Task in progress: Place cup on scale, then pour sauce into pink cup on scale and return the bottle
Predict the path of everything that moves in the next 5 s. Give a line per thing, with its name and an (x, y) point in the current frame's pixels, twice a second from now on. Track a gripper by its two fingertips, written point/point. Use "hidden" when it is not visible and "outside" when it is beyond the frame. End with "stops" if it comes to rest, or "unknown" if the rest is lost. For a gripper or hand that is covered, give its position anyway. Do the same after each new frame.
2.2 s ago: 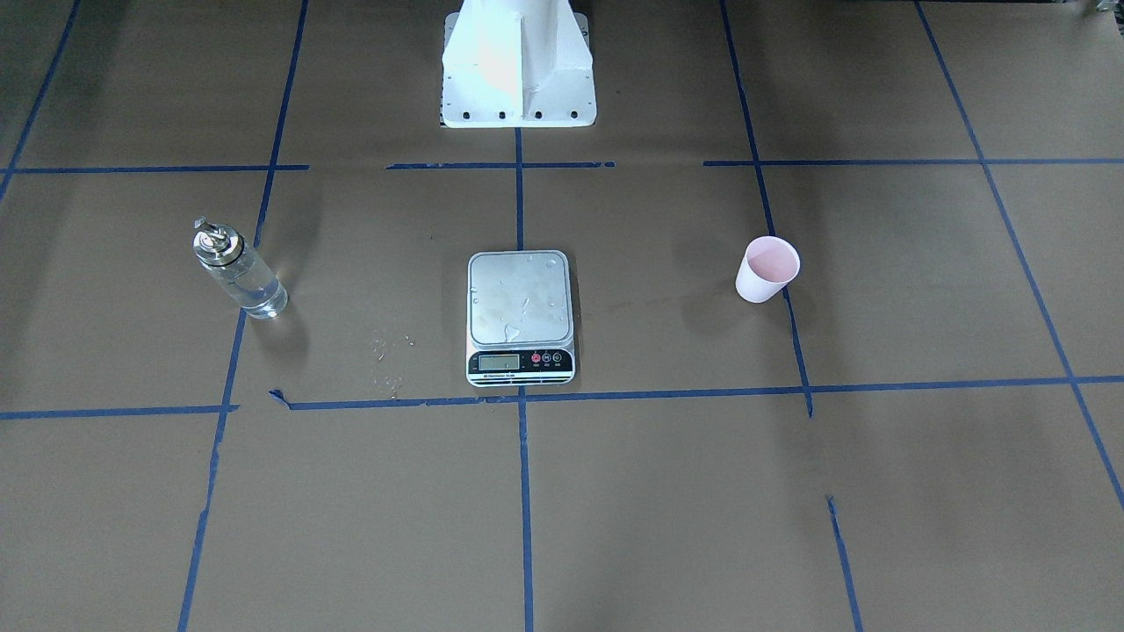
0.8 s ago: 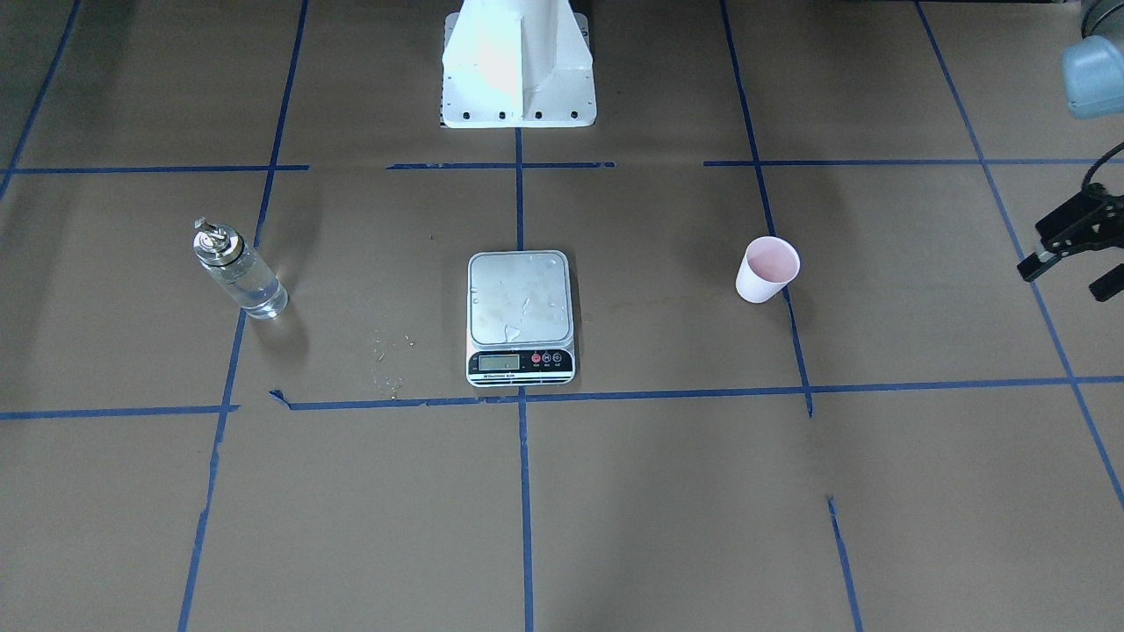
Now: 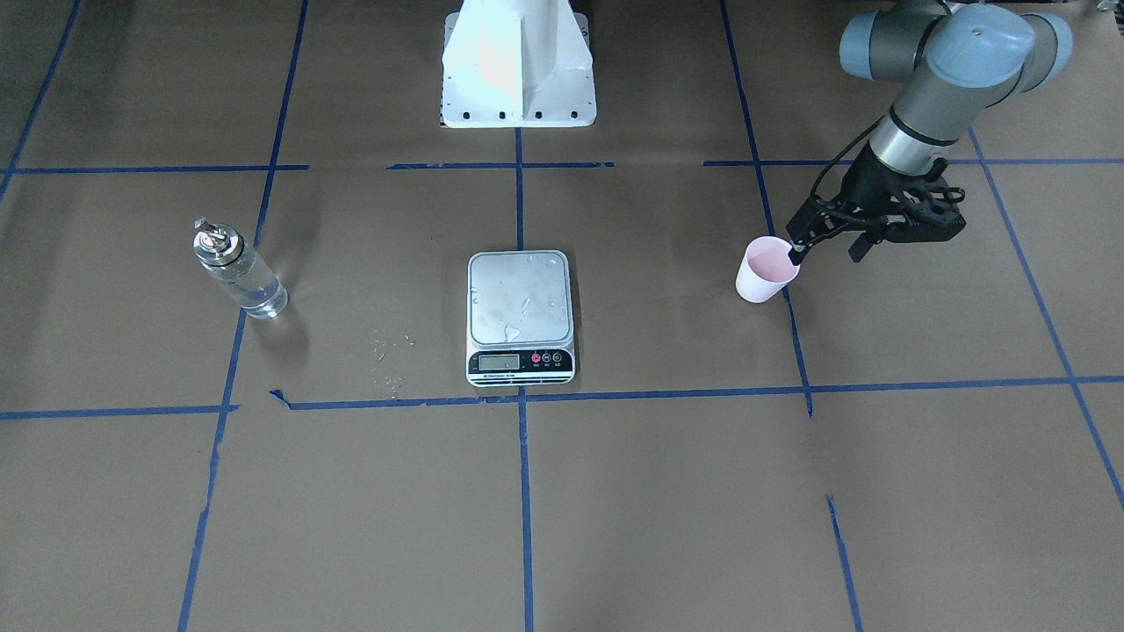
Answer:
pink cup: (766, 269) (766, 269) (763, 269) (744, 269) (660, 273) (576, 277) (522, 279) (519, 280) stops
robot's left gripper: (854, 257)/(799, 259) (831, 256)/(777, 260) (820, 259)/(776, 263) (782, 263)/(780, 263) (725, 255)/(723, 256) (599, 261)/(597, 262) (546, 269)/(544, 270) (553, 255)/(530, 261) (630, 240)/(566, 247) (742, 254)/(670, 257) (818, 258)/(742, 254)
robot's right gripper: outside outside outside outside outside outside outside outside outside (86, 89)/(11, 92) (140, 107)/(70, 106)

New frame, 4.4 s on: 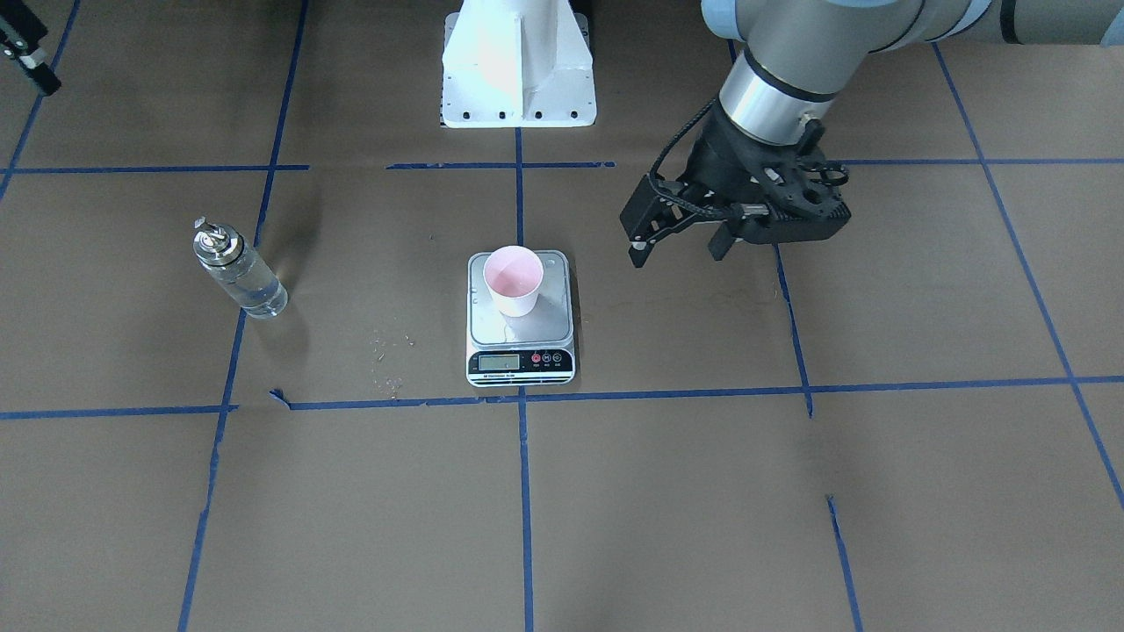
clear bottle with metal spout: (241, 272) (241, 272) (241, 272) (241, 272) (241, 272) (241, 272) (241, 272) (241, 272) (247, 275) (254, 279) (273, 280)
robot's left gripper: (711, 251)/(639, 256) (805, 257)/(730, 254) (858, 263)/(782, 258) (968, 275)/(890, 265) (1067, 292)/(985, 275) (1093, 327)/(1011, 305) (1114, 333)/(1032, 313) (1120, 333)/(1037, 313) stops
robot's right gripper: (50, 90)/outside (126, 99)/(55, 99) (192, 149)/(125, 144) (233, 197)/(172, 198) (253, 226)/(193, 228) (267, 241)/(206, 243) (280, 248)/(216, 251) (269, 271)/(204, 271) (265, 283)/(199, 282) (278, 298)/(216, 297) (301, 304)/(252, 306)

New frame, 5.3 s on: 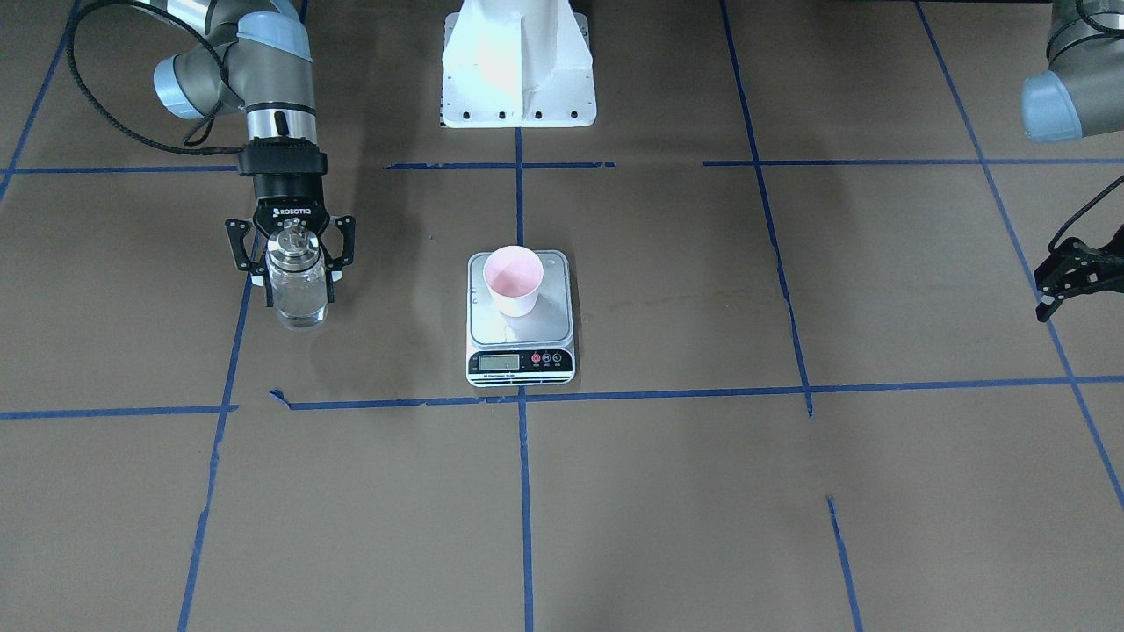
clear bottle with metal spout: (297, 279) (325, 279) (354, 265) (377, 254) (376, 259) (375, 265) (376, 266) (379, 266) (376, 271) (323, 279) (269, 286)
robot's left gripper: outside/(1043, 313) outside/(1048, 312) outside/(1071, 304) outside/(1086, 304) outside/(1093, 304) outside/(1099, 306) outside/(1104, 307) stops
robot's right gripper: (326, 302)/(273, 306) (348, 306)/(297, 302) (376, 287)/(341, 274) (384, 283)/(364, 267) (370, 296)/(360, 281) (369, 297)/(368, 282) (366, 295)/(372, 279) (378, 295)/(374, 279) (392, 297)/(374, 284) (417, 297)/(381, 291) (361, 320)/(308, 317)

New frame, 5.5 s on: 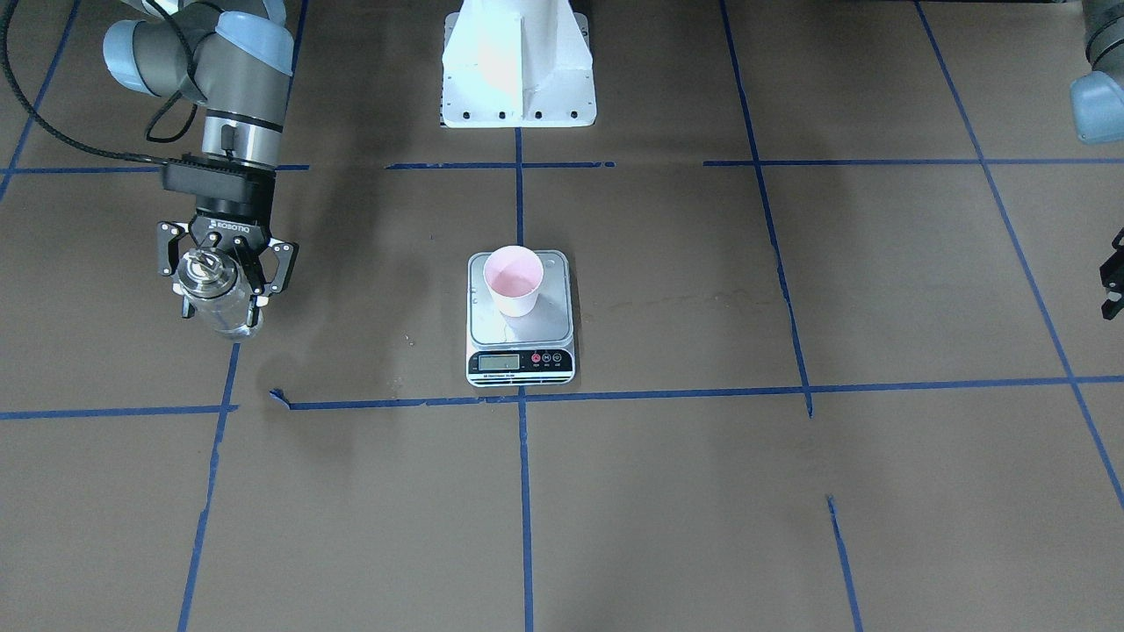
robot's right gripper: (255, 327)/(198, 319) (229, 321)/(180, 310) (229, 318)/(184, 306) (234, 319)/(190, 307) (232, 323)/(188, 310) (249, 315)/(186, 298) (249, 286)/(184, 271) (271, 245)/(207, 236) (264, 193)/(196, 187) (171, 142)/(90, 145) outside

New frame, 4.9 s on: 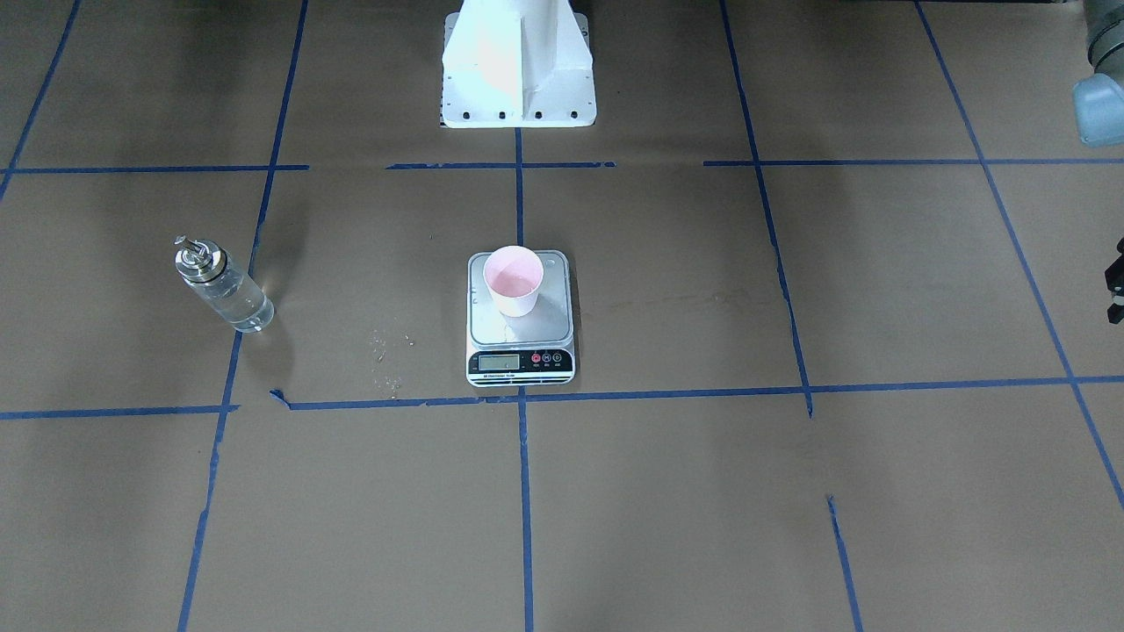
robot's left gripper: outside/(1114, 314) outside/(1117, 308) outside outside stops

